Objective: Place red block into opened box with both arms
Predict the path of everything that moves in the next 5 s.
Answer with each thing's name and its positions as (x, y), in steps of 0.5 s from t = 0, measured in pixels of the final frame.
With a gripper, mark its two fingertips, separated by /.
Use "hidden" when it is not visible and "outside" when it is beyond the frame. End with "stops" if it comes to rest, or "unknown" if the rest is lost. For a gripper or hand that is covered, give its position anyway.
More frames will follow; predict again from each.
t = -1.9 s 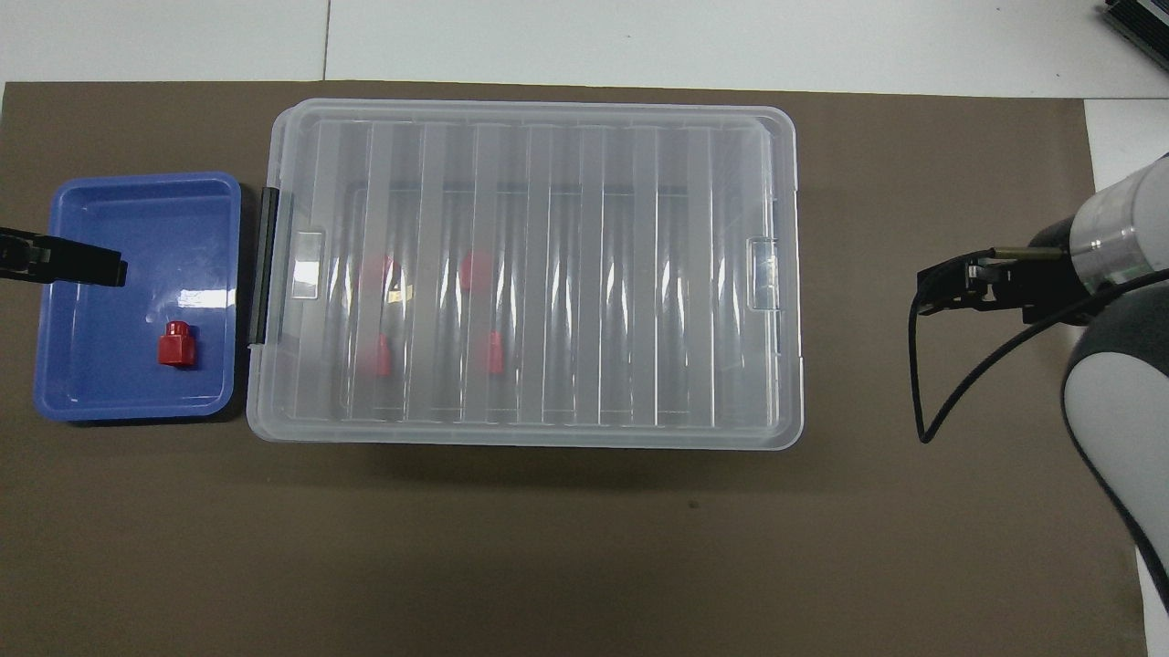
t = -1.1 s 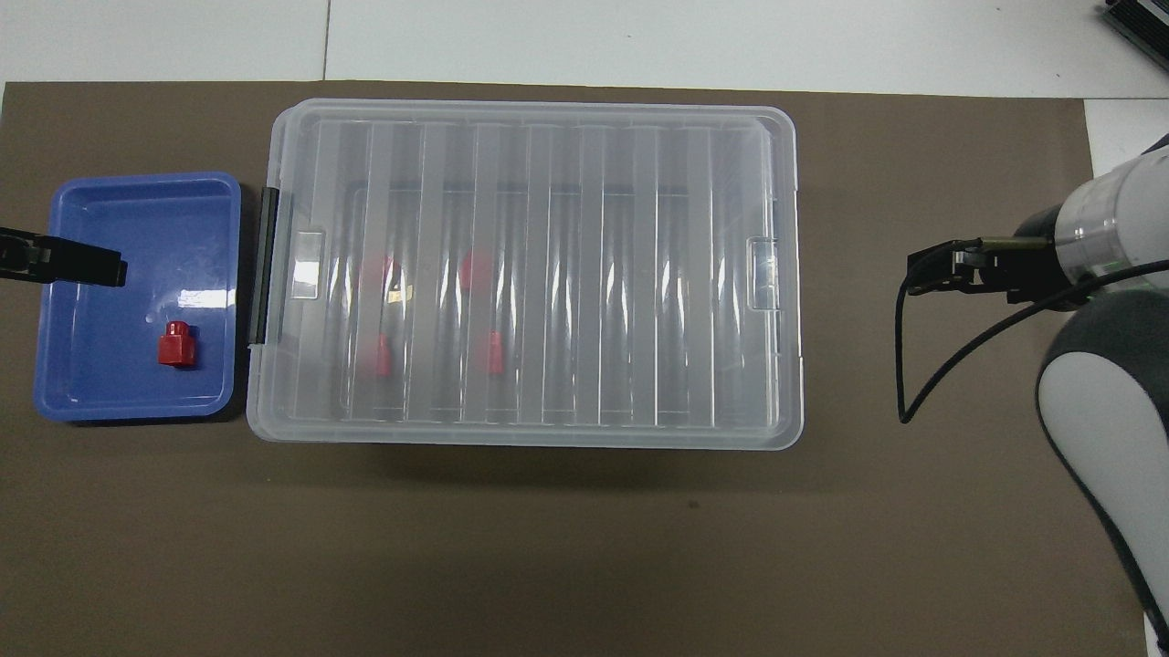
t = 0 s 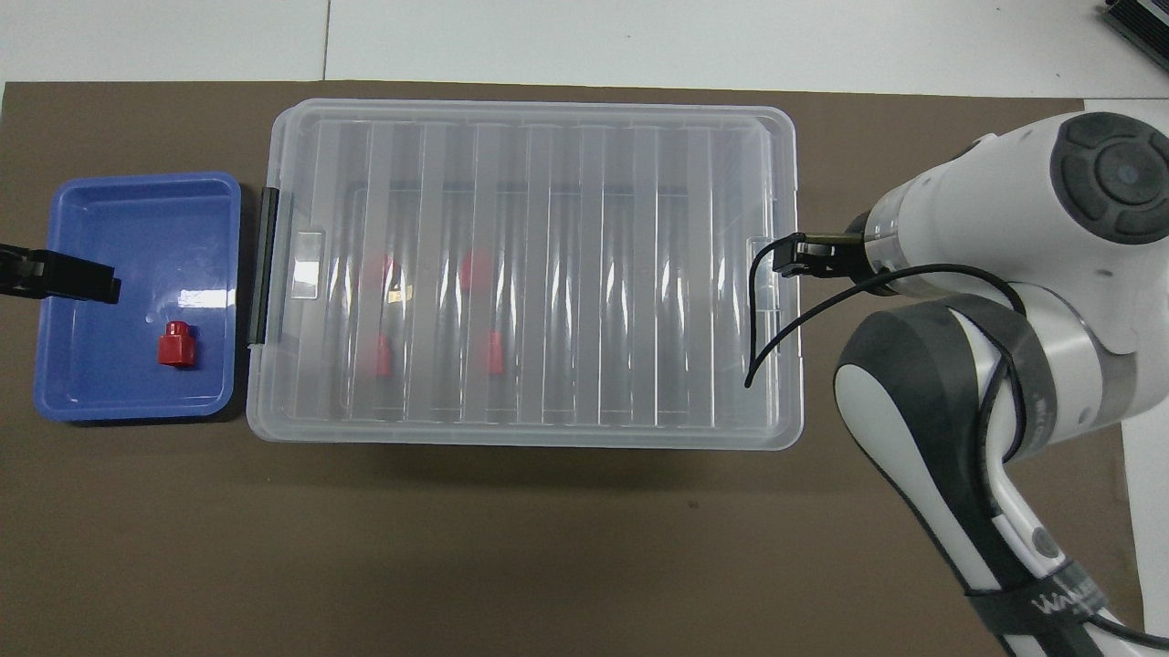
clear plastic lid: (532, 274) (532, 274) (537, 274) (562, 274) (594, 274) (670, 275) (737, 277) stops
red block: (177, 345) (177, 345) (177, 345) (177, 345) (177, 345) (177, 345) (177, 345) (176, 345) (160, 331) (176, 284) (261, 250)
robot's left gripper: (102, 289)/outside (32, 272)/outside (116, 247)/(30, 249) (139, 287)/(66, 294) (178, 305)/(109, 315) (188, 326)/(121, 336) (200, 342)/(135, 352) (192, 348)/(158, 353) (179, 345)/(155, 348) (222, 254)/(196, 265) (312, 234)/(287, 249)
robot's right gripper: (857, 270)/(787, 263) (828, 270)/(775, 266) (826, 273)/(774, 270) (844, 271)/(792, 270) (903, 255)/(850, 264) (960, 247)/(910, 265) (1014, 245)/(968, 270) (1011, 245)/(963, 270) (1036, 283)/(961, 292) (1048, 290)/(959, 286) (1050, 286)/(955, 283)

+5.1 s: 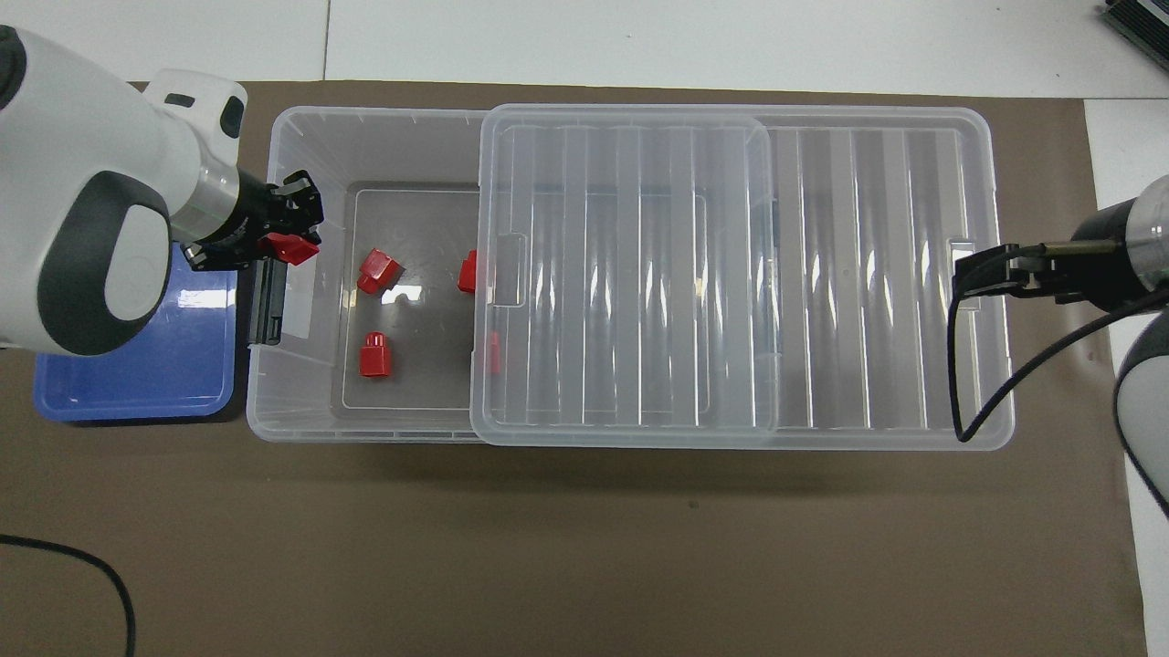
red block: (290, 243) (409, 310) (414, 321) (425, 332) stops
robot's left gripper: (356, 234)/(332, 250) (420, 303)/(397, 313) (424, 321)/(401, 329) (432, 328)/(410, 336) (446, 325)/(399, 340) (439, 309)/(377, 330) (314, 273)/(228, 304) (90, 304)/outside (88, 322)/outside (96, 323)/outside (111, 306)/(5, 323)
robot's right gripper: (1046, 286)/(951, 283) (1050, 284)/(955, 281) (1056, 286)/(960, 283) (1074, 288)/(978, 281) (1091, 289)/(993, 280) (1099, 288)/(998, 280) (1099, 287)/(998, 281) (1107, 262)/(1020, 257) (1094, 251)/(1086, 250) (1041, 253)/(1040, 253) (977, 246)/(977, 246)

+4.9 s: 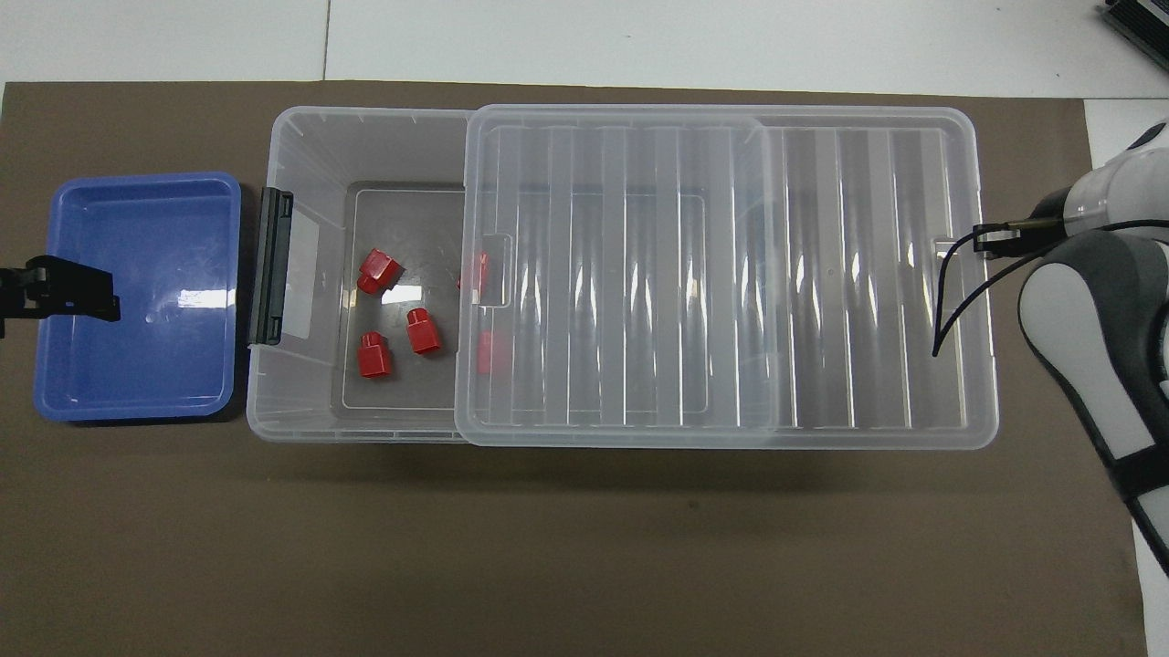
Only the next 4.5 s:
clear plastic lid: (723, 276) (682, 276) (606, 275) (526, 274) stops
robot's left gripper: (103, 306)/outside (109, 293)/(4, 311) (122, 296)/(23, 317) (173, 295)/(78, 311) (194, 295)/(101, 308) (195, 292)/(101, 306) (196, 292)/(102, 305) (191, 289)/(96, 303) (184, 286)/(91, 301) (180, 279)/(88, 295)
robot's right gripper: (985, 246)/(984, 246) (914, 246)/(914, 246) (829, 260)/(828, 261) (795, 270)/(794, 270) (802, 272)/(802, 272) (892, 272)/(883, 272) (1039, 268)/(965, 260) (1092, 287)/(1000, 276) (1096, 301)/(998, 293) (1086, 305)/(986, 299)

